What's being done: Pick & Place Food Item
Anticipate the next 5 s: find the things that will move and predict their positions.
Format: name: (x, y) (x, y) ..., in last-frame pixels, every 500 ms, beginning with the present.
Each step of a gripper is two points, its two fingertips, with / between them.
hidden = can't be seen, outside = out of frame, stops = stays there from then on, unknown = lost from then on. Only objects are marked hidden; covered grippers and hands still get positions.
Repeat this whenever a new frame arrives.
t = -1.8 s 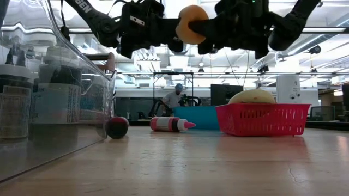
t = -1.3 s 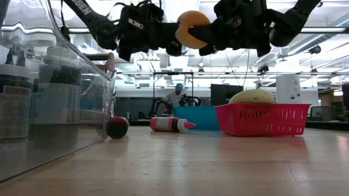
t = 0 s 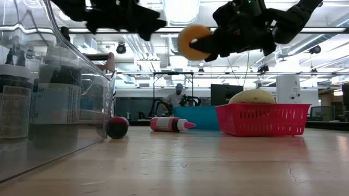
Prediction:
orange toy donut: (195, 42) (208, 57) (232, 49) (250, 54) (264, 62) (266, 72) (264, 83) (264, 96) (270, 100) (269, 107) (268, 109)
robot's left gripper: (167, 23)/(160, 16) (149, 34)/(145, 27) (147, 41)/(145, 34) (147, 41)/(145, 34) (147, 41)/(145, 34) (147, 41)/(145, 34) (147, 41)/(145, 34) (147, 41)/(145, 34) (147, 41)/(145, 34) (147, 40)/(144, 33) (132, 29)/(125, 21)
robot's right gripper: (187, 46)/(187, 46) (203, 64)/(203, 63) (227, 56)/(227, 56) (251, 53)/(251, 53) (261, 71)/(261, 71) (266, 85)/(266, 85) (259, 87)/(258, 86) (254, 92)/(253, 89) (256, 96)/(254, 93) (238, 68)/(238, 67) (216, 52)/(216, 53)

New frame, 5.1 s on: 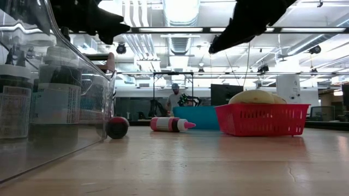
pink squeeze bottle: (170, 124) (170, 124) (170, 124) (170, 124) (170, 124) (170, 124) (170, 124) (168, 124) (165, 124) (166, 123) (161, 109)
robot's left gripper: (130, 29)/(124, 21) (129, 38)/(124, 31) (130, 36)/(124, 29) (130, 36)/(124, 29) (130, 36)/(124, 29) (130, 35)/(125, 29) (130, 36)/(125, 29) (130, 35)/(125, 29) (130, 35)/(125, 29) (130, 35)/(125, 29) (129, 39)/(123, 32)
robot's right gripper: (213, 50)/(212, 52) (203, 74)/(204, 73) (192, 83)/(193, 84) (184, 114)/(186, 112) (182, 116)/(185, 114) (181, 121)/(184, 120) (180, 122)/(183, 121) (180, 127)/(183, 126) (182, 129)/(183, 128) (188, 127)/(188, 127) (182, 112)/(182, 112)

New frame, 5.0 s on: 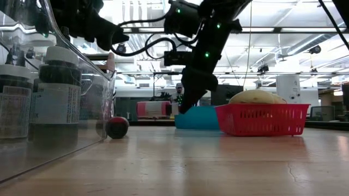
pink squeeze bottle: (161, 109) (156, 95) (140, 66) (137, 57) (141, 60) (142, 62) (142, 62) (142, 62) stops
robot's left gripper: (129, 39)/(123, 32) (121, 45)/(114, 38) (114, 37)/(104, 25) (114, 35)/(105, 21) (122, 48)/(116, 35) (133, 64)/(128, 54) (133, 78)/(128, 70) (137, 73)/(133, 65) (137, 73)/(135, 70) stops
robot's right gripper: (182, 112)/(182, 112) (176, 98)/(176, 98) (165, 72)/(165, 72) (162, 63)/(162, 62) (167, 65)/(167, 65) (168, 66)/(168, 66) (168, 66)/(168, 66) (168, 67)/(168, 66) (167, 66)/(167, 66) (166, 67)/(166, 65) (183, 73)/(183, 68)

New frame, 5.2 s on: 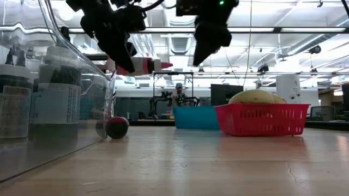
pink squeeze bottle: (142, 66) (124, 44) (106, 23) (92, 6) (94, 13) (93, 17) (92, 22) (98, 24) (104, 26) (109, 28) (110, 30)
robot's left gripper: (136, 74)/(133, 72) (142, 49)/(140, 46) (112, 33)/(109, 28) (98, 14)/(95, 10) (99, 24)/(96, 21) (97, 31)/(94, 28) (97, 32)/(94, 30) (102, 35)/(100, 32) (113, 38)/(111, 36) (113, 38)/(111, 36) (114, 41)/(112, 39)
robot's right gripper: (194, 66)/(195, 60) (194, 37)/(196, 37) (185, 8)/(185, 15) (183, 6)/(182, 13) outside/(155, 5) outside outside/(113, 5) outside/(109, 1) (116, 2)/(116, 8) (119, 5)/(118, 11) (116, 15)/(116, 19)

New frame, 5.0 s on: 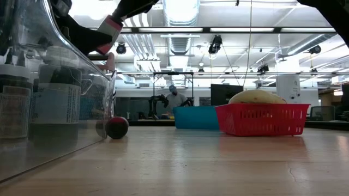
pink squeeze bottle: (110, 30) (111, 33) (111, 33) (111, 35) (113, 32) (114, 24) (109, 28) (102, 50) (100, 63) (100, 66) (103, 76)
robot's left gripper: (114, 41)/(112, 39) (115, 44)/(113, 42) (115, 44)/(113, 42) (114, 45)/(113, 43) (107, 50)/(102, 49) (102, 48)/(98, 46) stops
robot's right gripper: (116, 15)/(116, 19) (120, 20)/(120, 22) (121, 21)/(121, 23) (122, 22)/(122, 23) (123, 22)/(123, 23) (133, 6)/(130, 9) (123, 17)/(120, 20) (117, 28)/(112, 29) (118, 43)/(112, 43) (117, 46)/(109, 45) (119, 52)/(110, 50)

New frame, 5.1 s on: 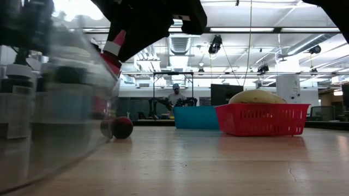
pink squeeze bottle: (104, 79) (106, 109) (108, 126) stops
robot's left gripper: (101, 50)/(99, 48) (101, 51)/(99, 48) (101, 51)/(99, 49) (101, 53)/(97, 50) (101, 54)/(96, 51) (101, 54)/(96, 51) (101, 50)/(96, 46) (101, 45)/(96, 38) (107, 37)/(105, 30) (124, 39)/(123, 32) (135, 59)/(132, 56)
robot's right gripper: (120, 56)/(112, 53) (124, 59)/(110, 55) (124, 61)/(111, 56) (118, 2)/(112, 11) outside outside outside/(173, 1) (213, 36)/(211, 41) (219, 43)/(216, 44) (210, 59)/(209, 60) (205, 68)/(203, 68)

